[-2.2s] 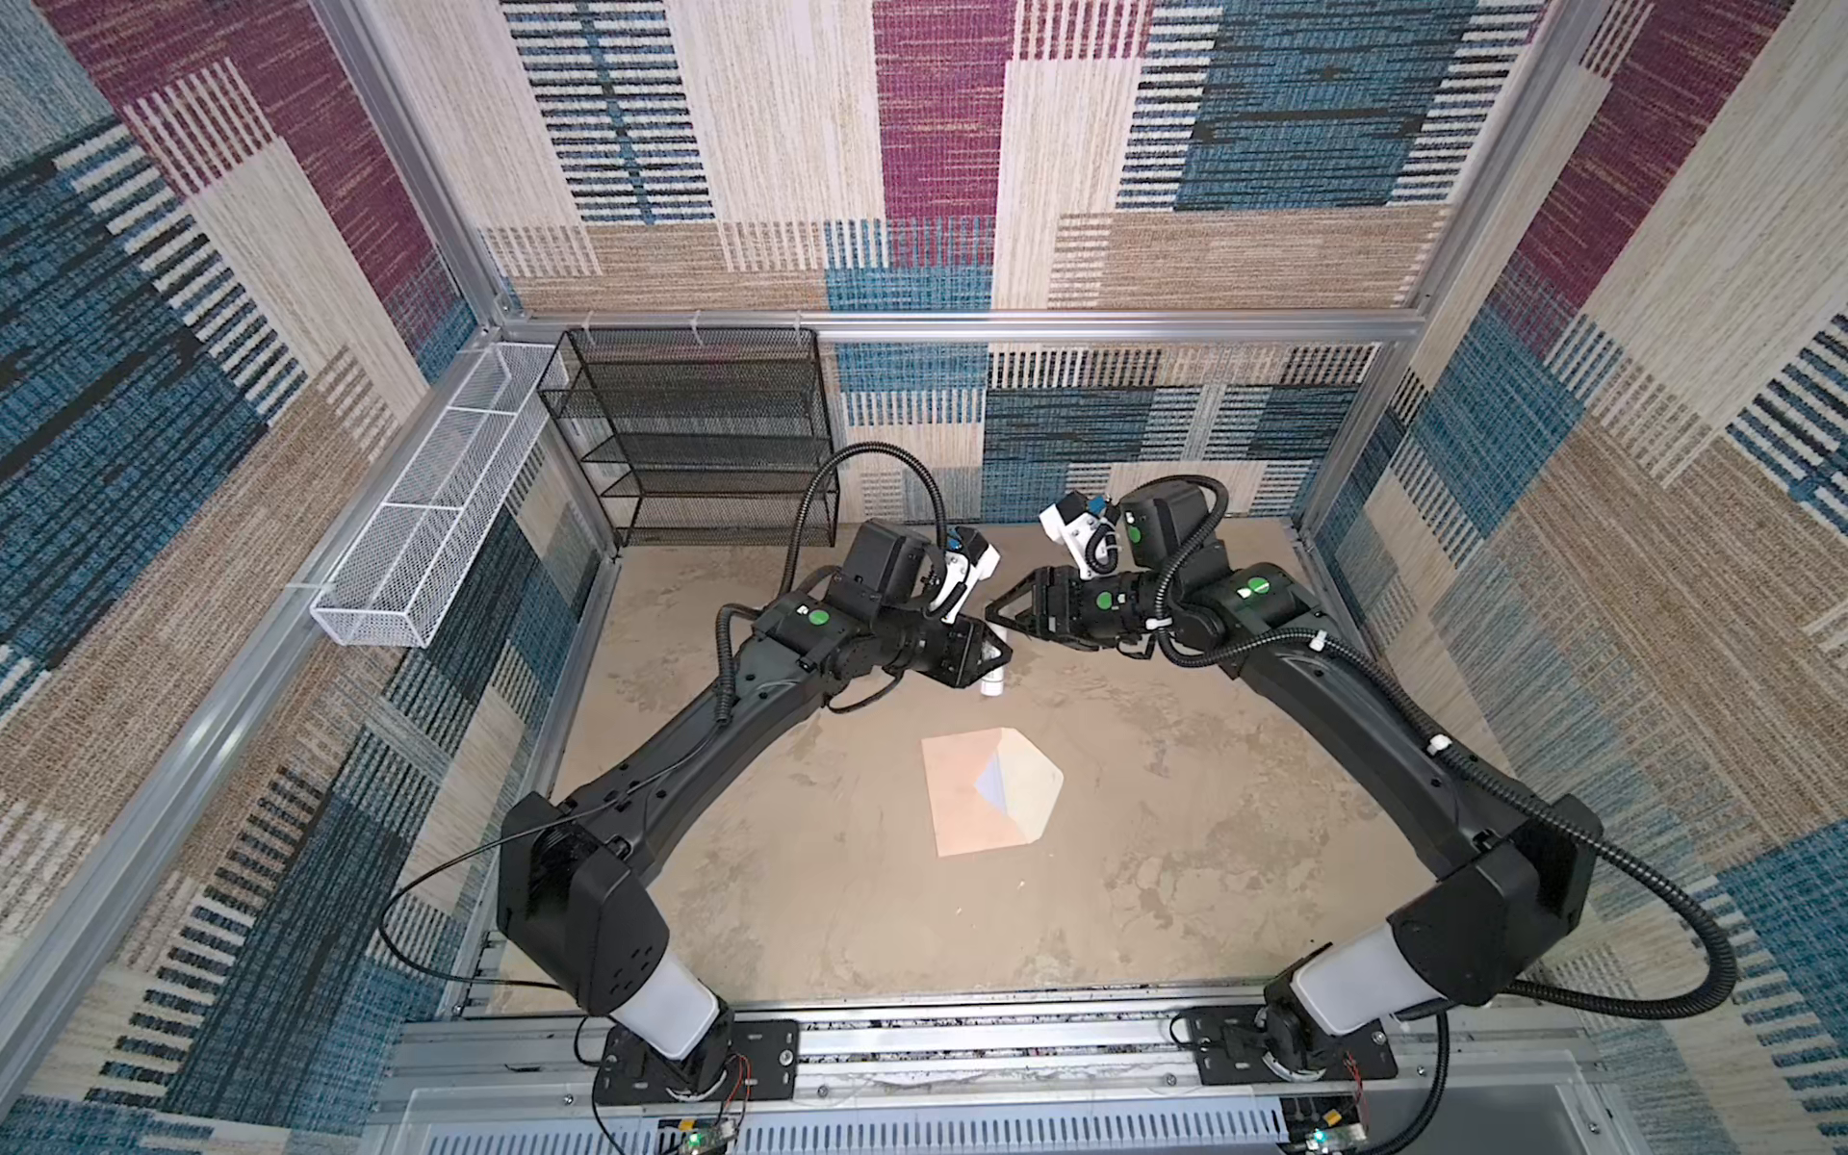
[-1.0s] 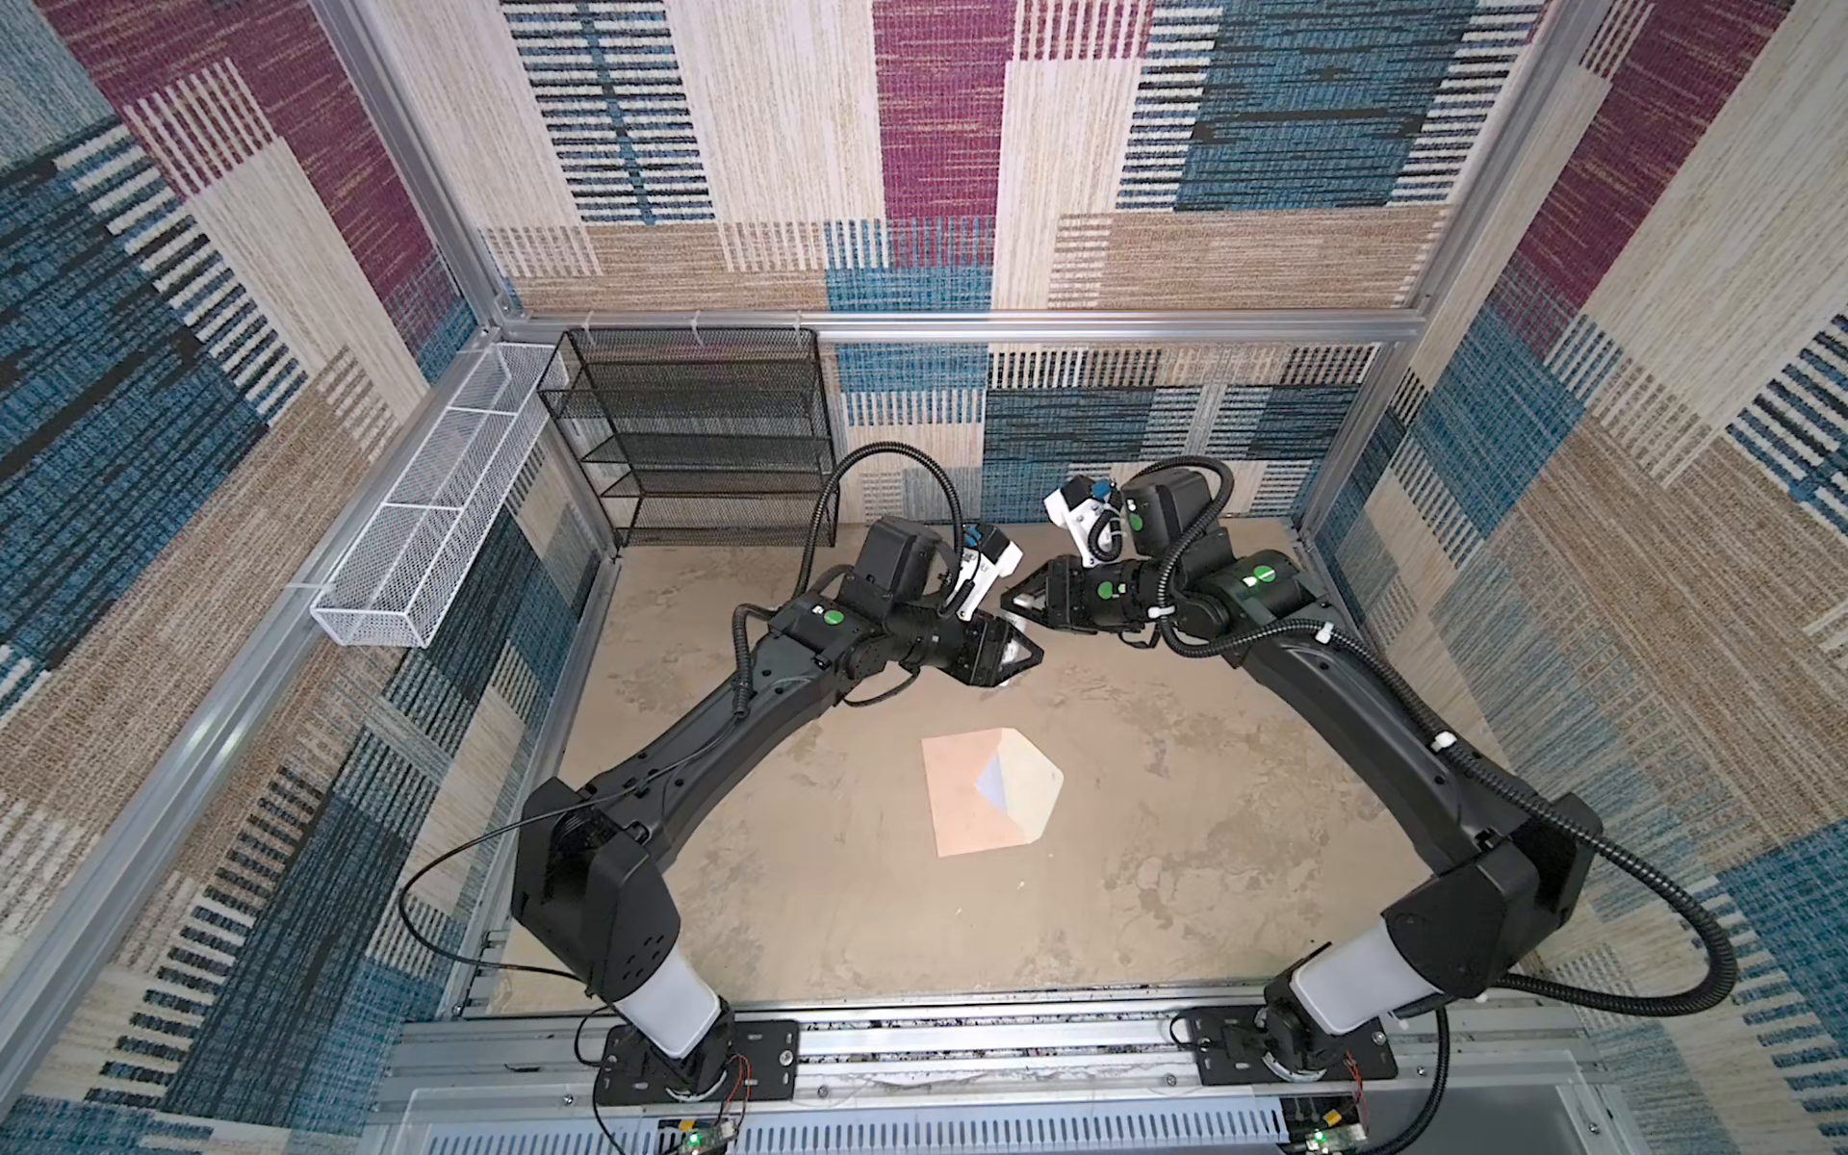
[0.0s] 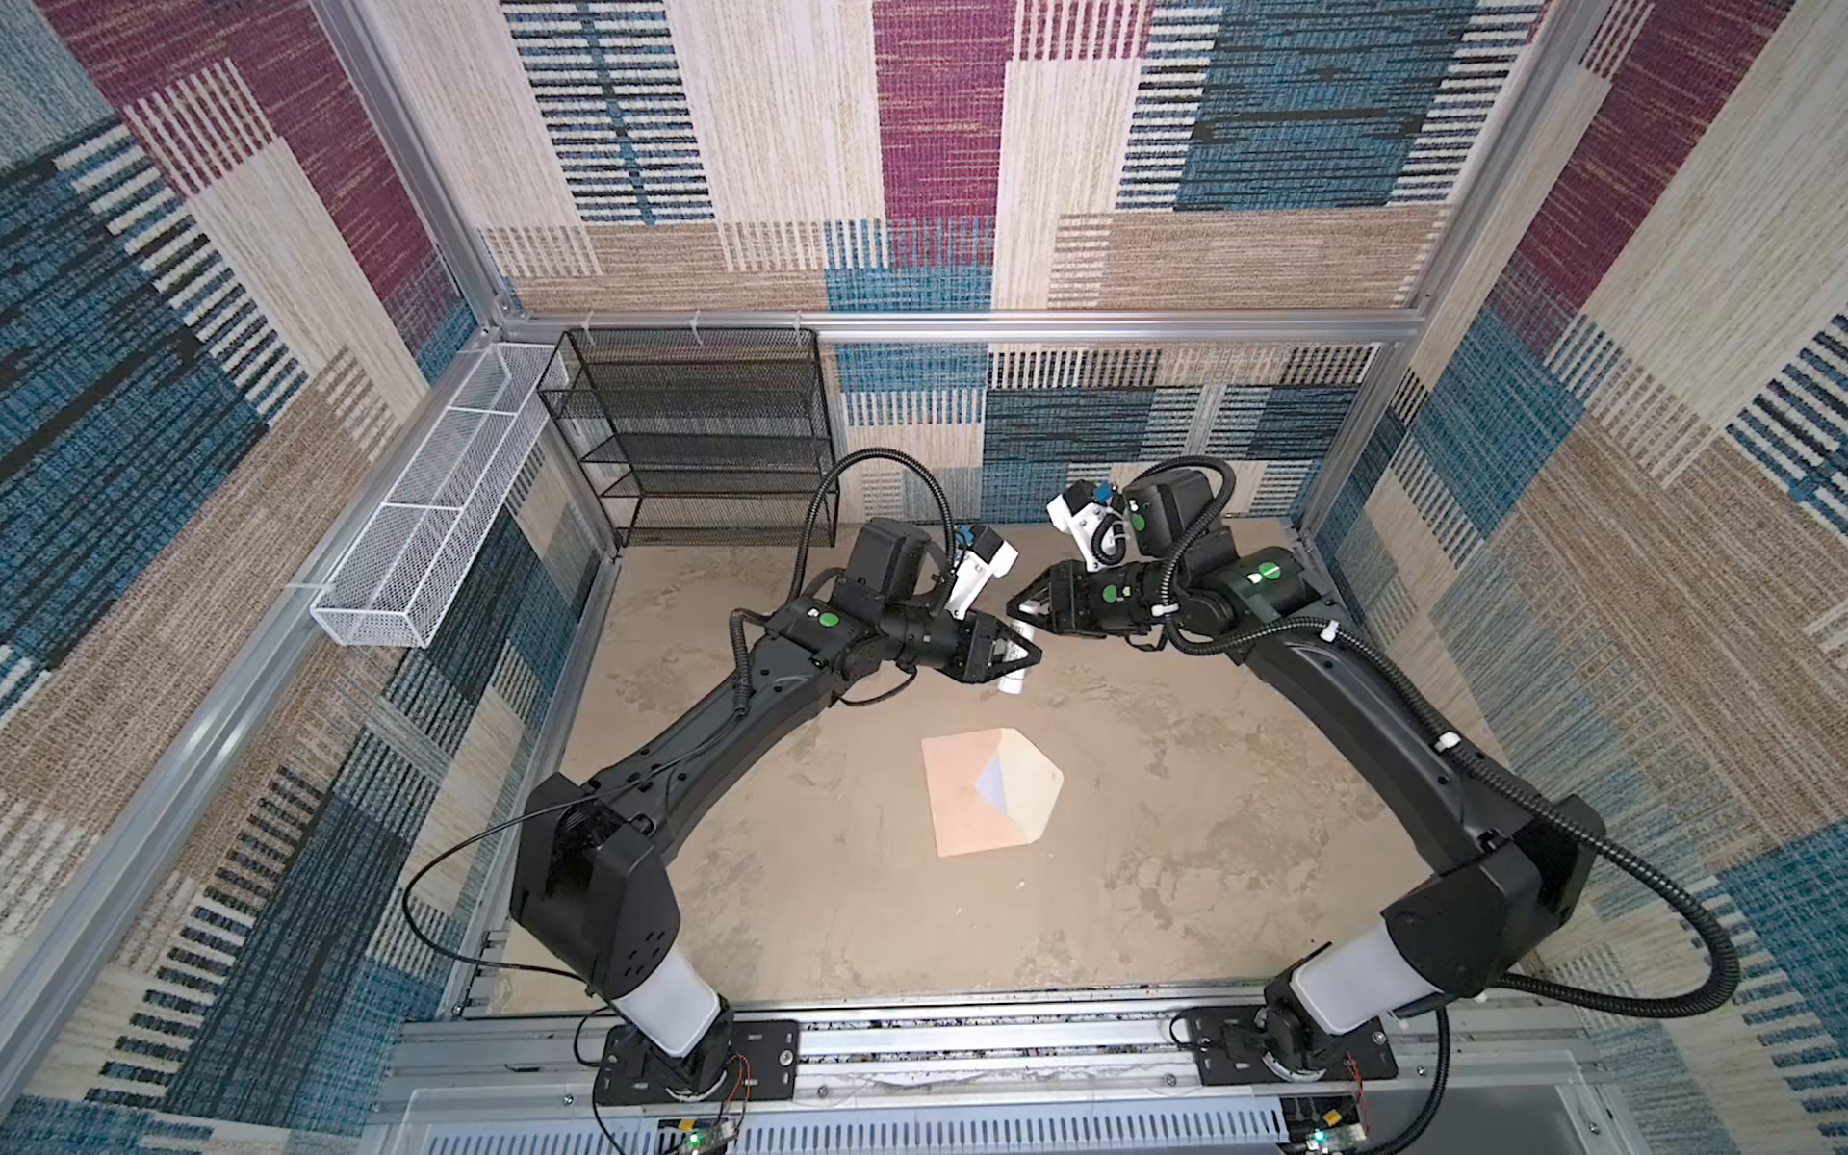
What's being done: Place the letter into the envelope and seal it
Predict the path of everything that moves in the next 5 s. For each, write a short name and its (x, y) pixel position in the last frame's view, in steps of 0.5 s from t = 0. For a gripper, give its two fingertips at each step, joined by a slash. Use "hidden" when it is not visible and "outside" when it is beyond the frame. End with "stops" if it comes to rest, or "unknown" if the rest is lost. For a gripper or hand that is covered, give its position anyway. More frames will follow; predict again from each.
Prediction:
white glue stick: (1016, 653) (1013, 655) (1011, 658) (1013, 650) (1005, 679) (999, 664) (996, 635) (983, 636) (978, 638) (970, 630) (960, 587)
robot's left gripper: (1029, 652)/(1038, 656) (1023, 654)/(1034, 658) (1019, 655)/(1031, 659) (1021, 650)/(1033, 655) (1007, 679)/(1019, 685) (1003, 664)/(1016, 670) (1006, 635)/(1018, 642) (990, 632)/(1003, 640) (986, 635)/(999, 643) (981, 634)/(994, 641) (969, 581)/(983, 585)
robot's right gripper: (1007, 609)/(1024, 612) (1002, 600)/(1023, 604) (1003, 605)/(1019, 608) (1010, 594)/(1022, 596) (1039, 539)/(1051, 543) (1086, 591)/(1100, 593) (1118, 682)/(1133, 685) (1125, 709)/(1140, 713) (1122, 712)/(1144, 718) (1112, 697)/(1148, 708) (1097, 619)/(1138, 615)

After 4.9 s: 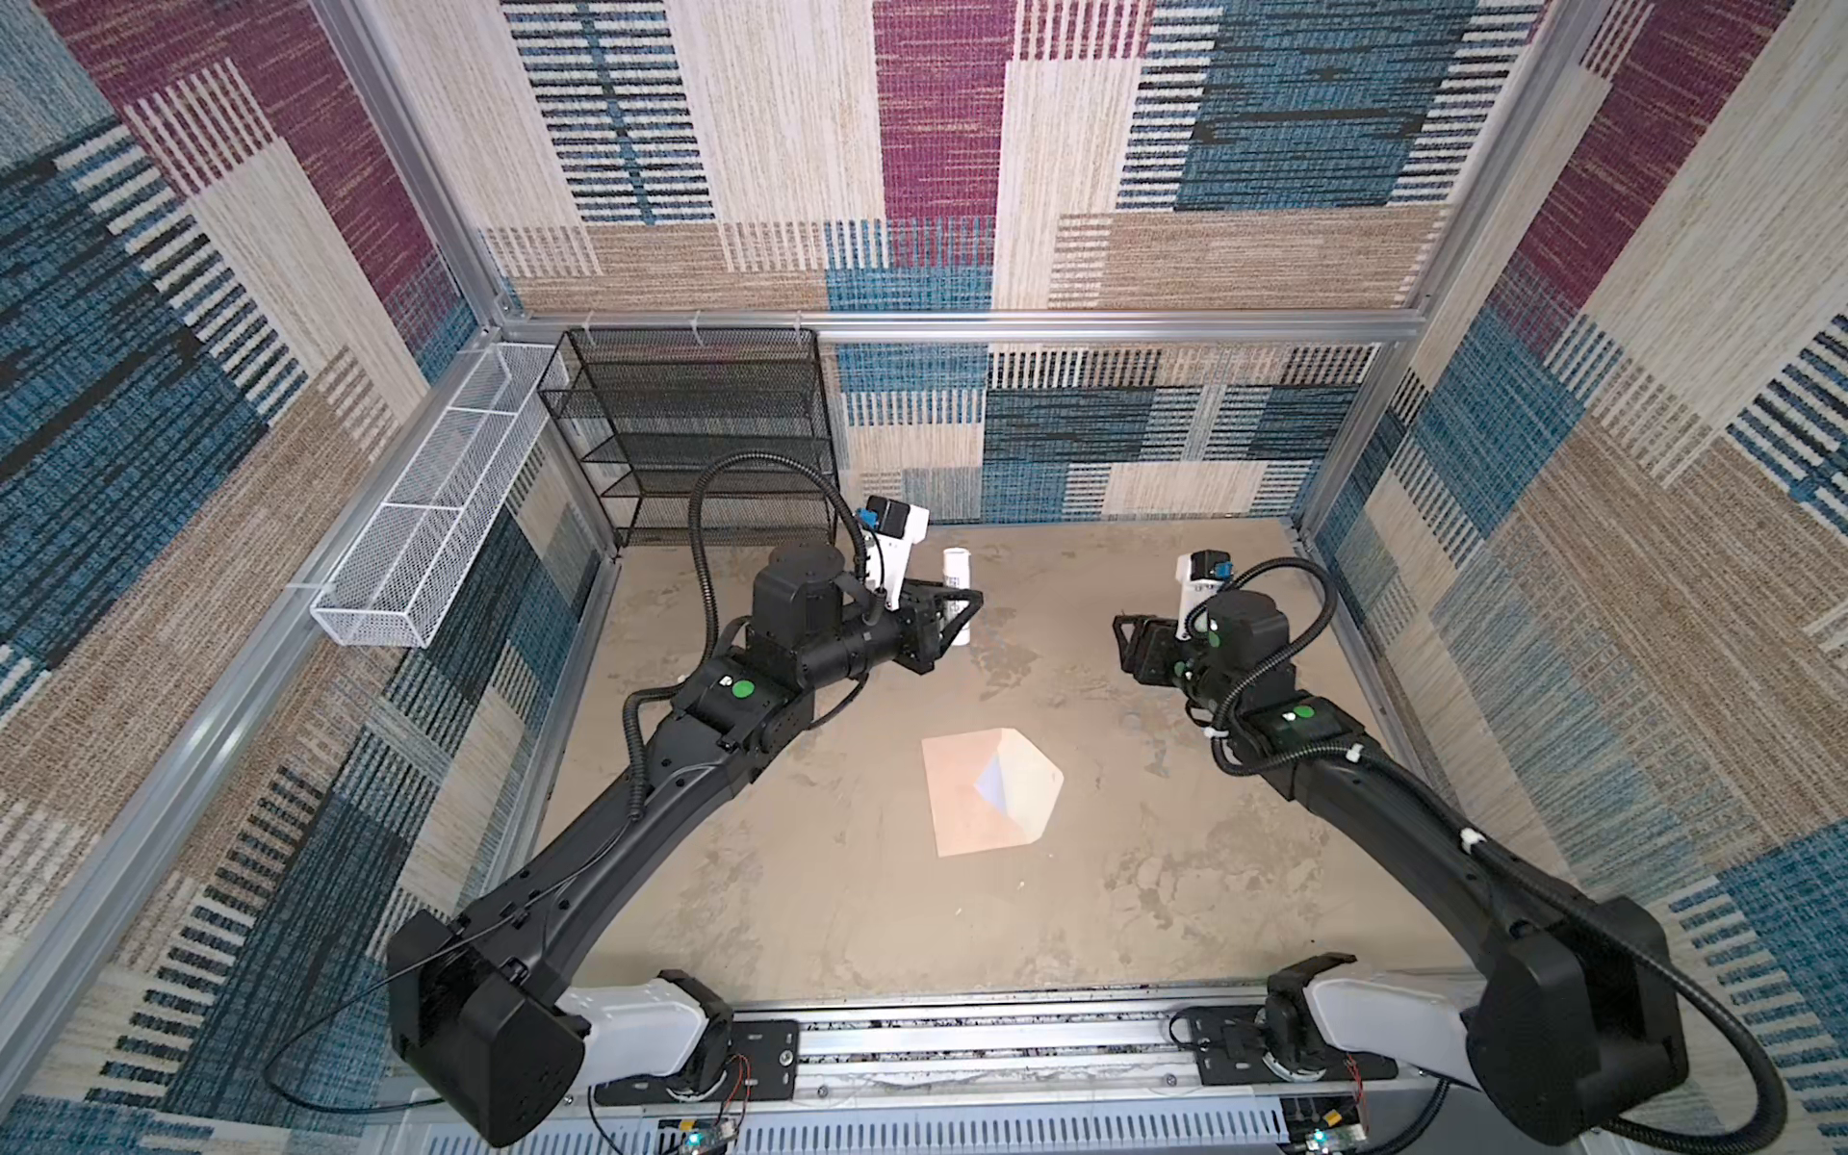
white glue stick: (956, 598) (976, 543) (996, 534) (1005, 541) (1008, 543) (1010, 547) (1014, 556) (1016, 562) (1014, 561) (1007, 556) (989, 551)
robot's left gripper: (966, 593)/(980, 598) (985, 537)/(998, 537) (1006, 530)/(1018, 530) (1015, 537)/(1027, 538) (1019, 539)/(1031, 539) (1020, 542)/(1031, 542) (1026, 557)/(1037, 558) (1031, 561)/(1040, 562) (1032, 565)/(1041, 567) (1029, 561)/(1034, 566) (1006, 574)/(1014, 579)
robot's right gripper: (1114, 622)/(1155, 626) (1026, 629)/(1063, 603) (1004, 616)/(1040, 593) (997, 598)/(1027, 578) (1005, 586)/(1023, 575) (1006, 588)/(1023, 577) (1011, 603)/(1028, 592) (1013, 606)/(1029, 595) (1012, 612)/(1028, 600) (1003, 611)/(1014, 598) (1000, 651)/(1016, 617)

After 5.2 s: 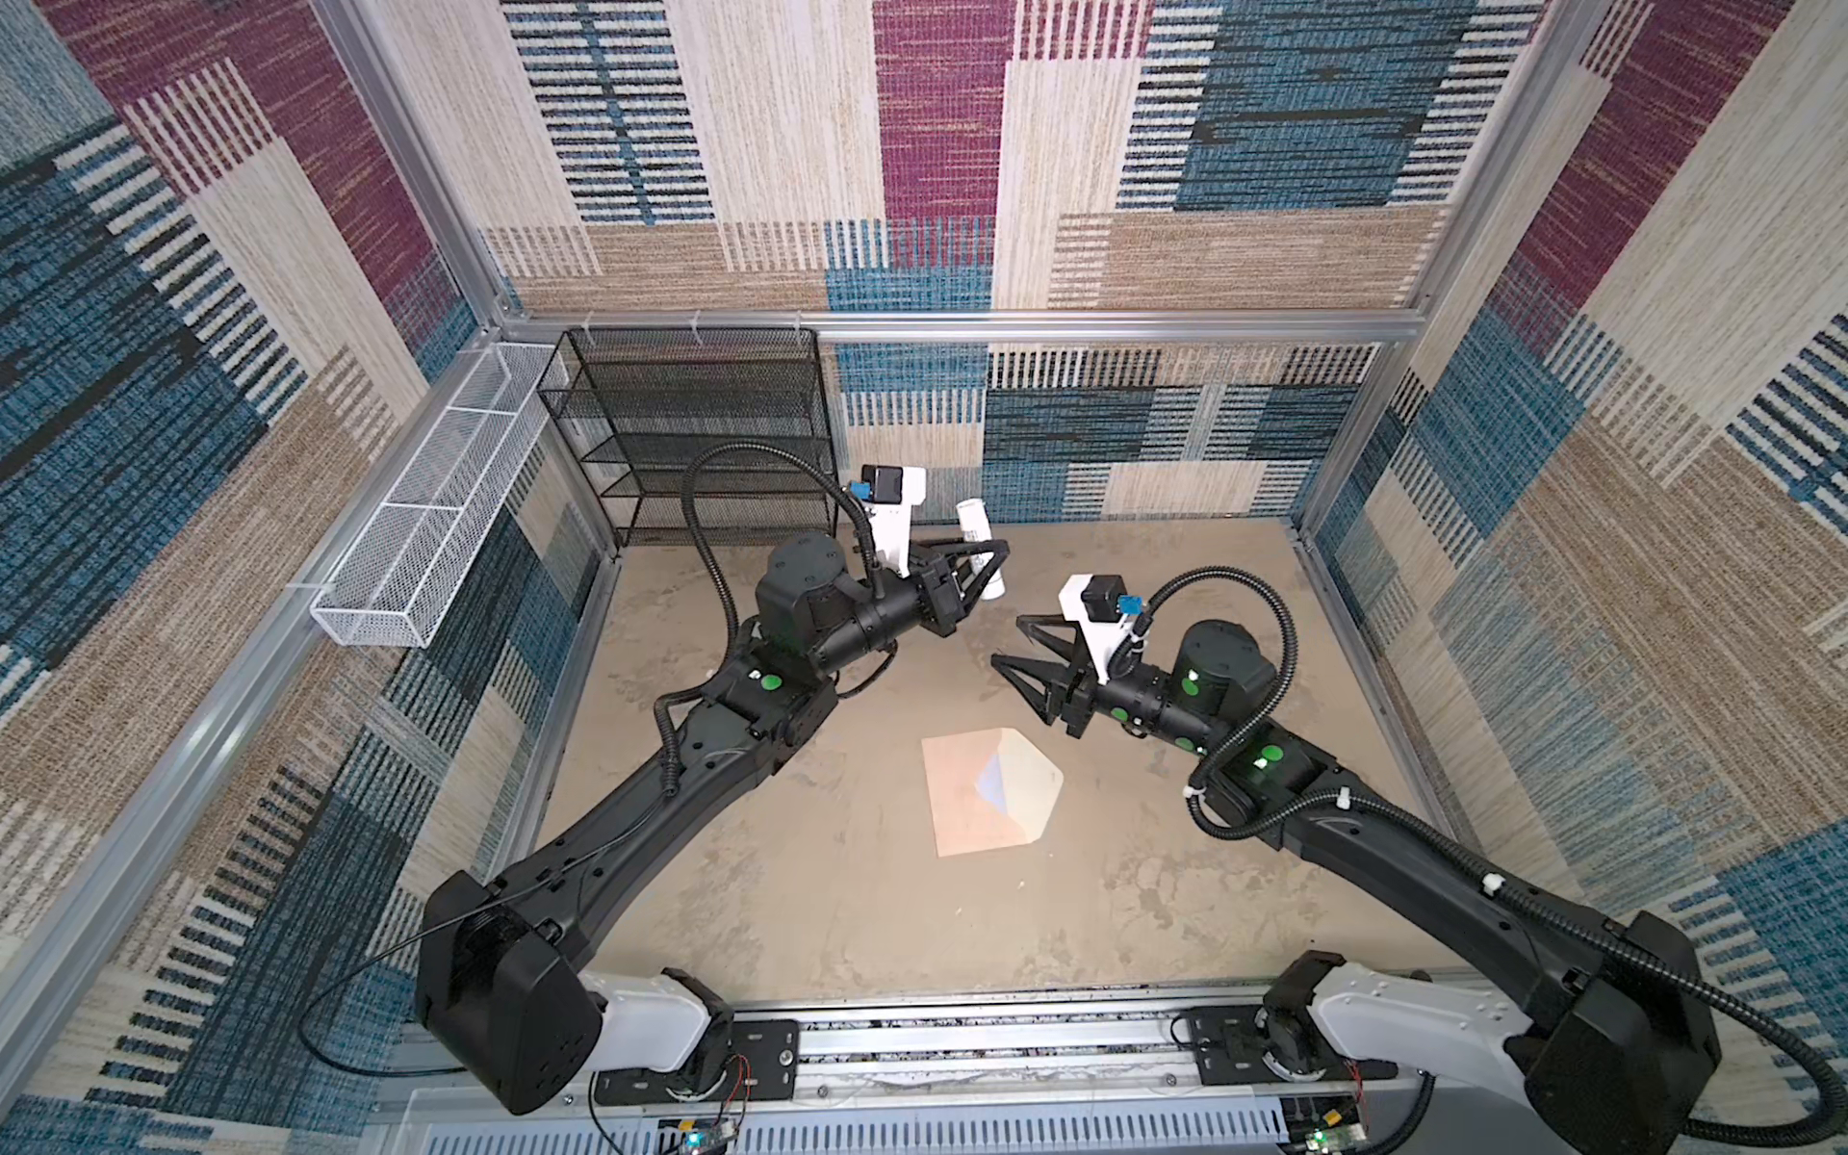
robot's left gripper: (991, 542)/(1003, 546) (987, 545)/(1003, 546) (987, 545)/(1003, 546) (989, 546)/(1005, 547) (997, 558)/(1009, 559) (1013, 582)/(1016, 587) (990, 547)/(999, 549) (989, 528)/(1003, 528) (995, 532)/(1009, 532) stops
robot's right gripper: (993, 657)/(1018, 623) (994, 600)/(1025, 579) (982, 598)/(1004, 582) (982, 595)/(999, 583) (990, 609)/(1004, 596) (1003, 635)/(1008, 623) (1006, 662)/(1028, 625) (987, 603)/(1020, 579) (988, 581)/(1015, 564) (991, 579)/(1009, 568) (993, 591)/(1008, 579)

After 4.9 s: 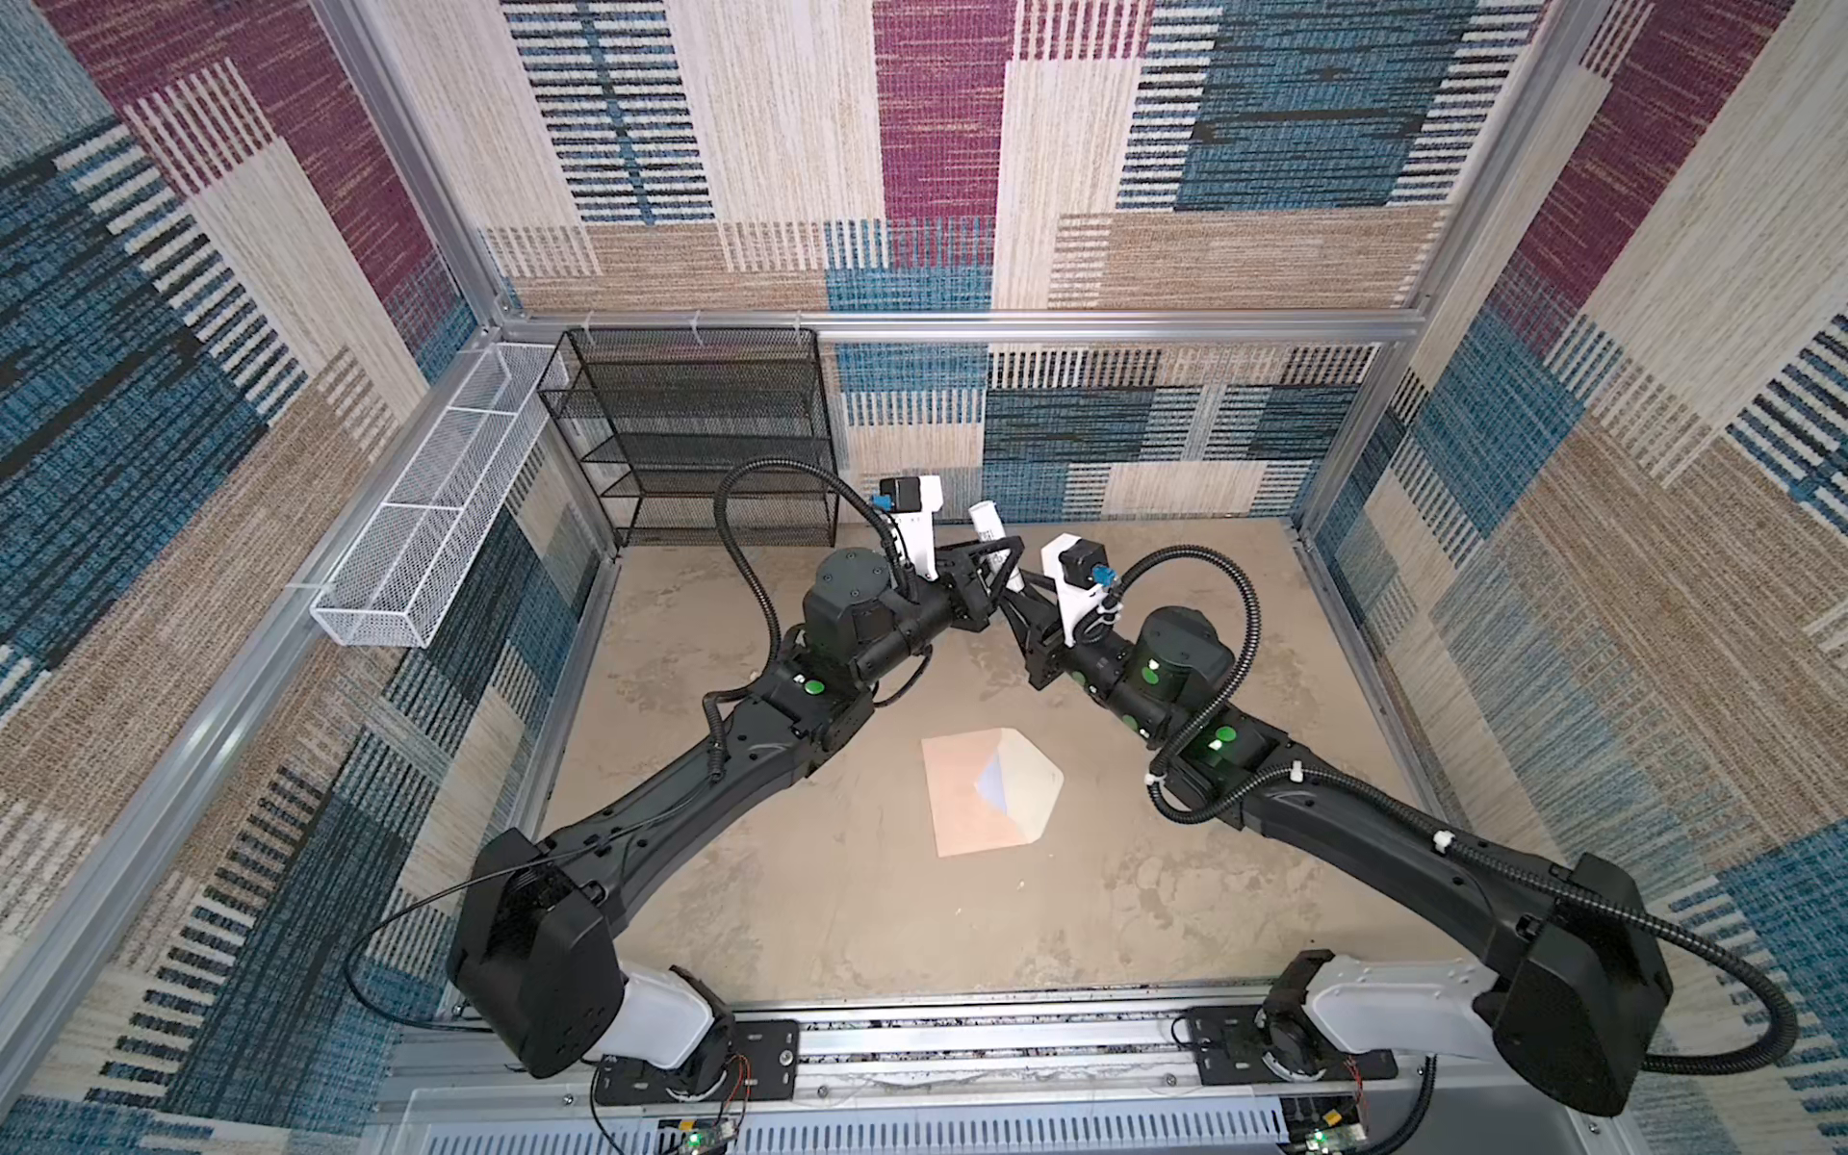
robot's right gripper: (994, 587)/(1011, 575) (997, 603)/(1004, 589) (988, 656)/(1006, 618) (983, 603)/(1018, 578) (993, 581)/(1021, 564) (994, 576)/(1011, 566) (1007, 592)/(1019, 581) (1016, 609)/(1017, 597) (982, 646)/(1011, 605) (985, 583)/(1016, 563) (983, 572)/(999, 561)

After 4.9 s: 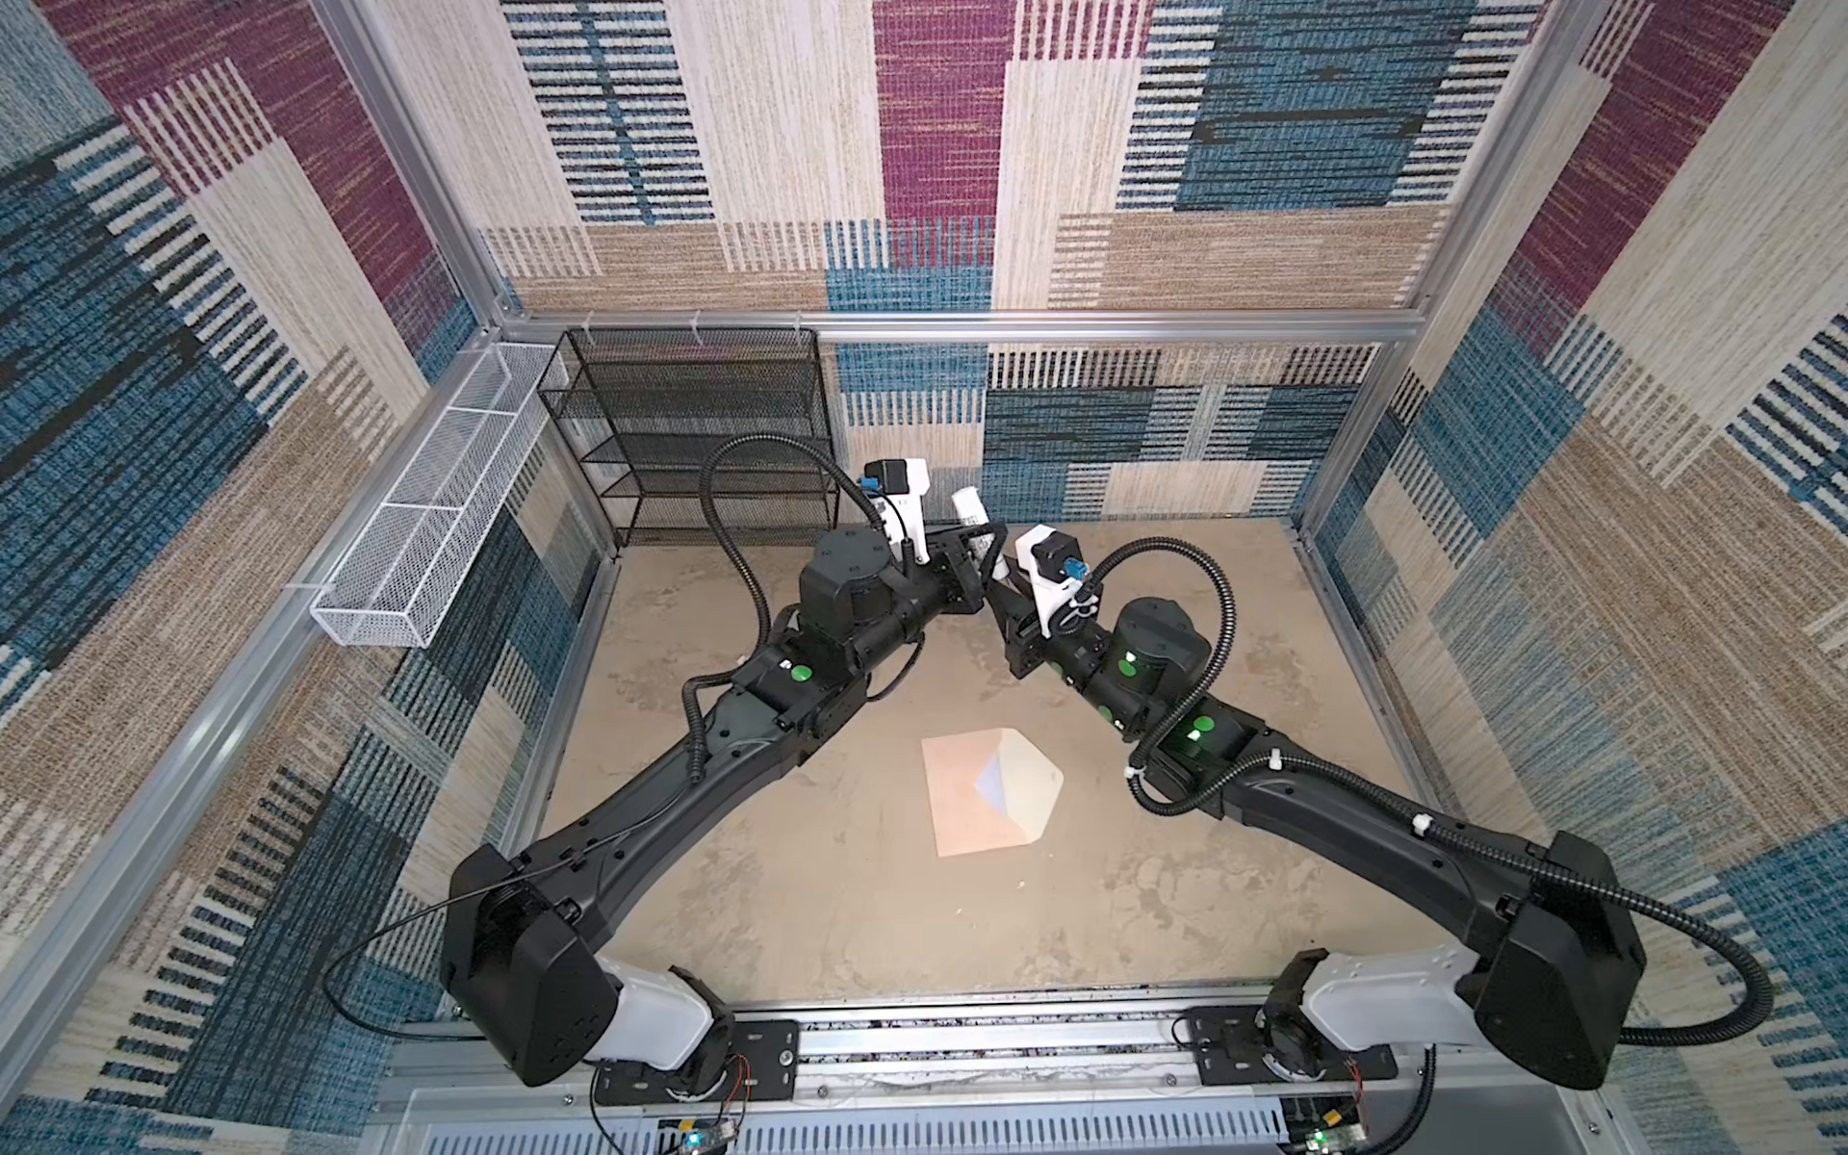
white glue stick: (979, 534) (988, 537) (1011, 543) (1011, 552) (995, 539) (996, 555) (1004, 554) (1016, 539) (1028, 528) (1011, 599) (993, 669)
robot's left gripper: (988, 530)/(1003, 528) (997, 535)/(1011, 534) (1033, 544)/(1035, 547) (1033, 553)/(1034, 558) (1010, 537)/(1018, 533) (1009, 559)/(1017, 551) (1017, 563)/(1025, 555) (1017, 564)/(1028, 552) (898, 582)/(922, 566) (899, 730)/(907, 724) (927, 774)/(928, 773)
robot's right gripper: (982, 572)/(1001, 559) (986, 578)/(1002, 567) (1013, 594)/(1020, 583) (1012, 609)/(1013, 596) (1001, 639)/(1041, 593) (996, 594)/(1039, 562) (991, 581)/(1018, 561) (1001, 570)/(1018, 559) (1024, 548)/(1042, 538) (1000, 642)/(1017, 636) (983, 730)/(999, 726)

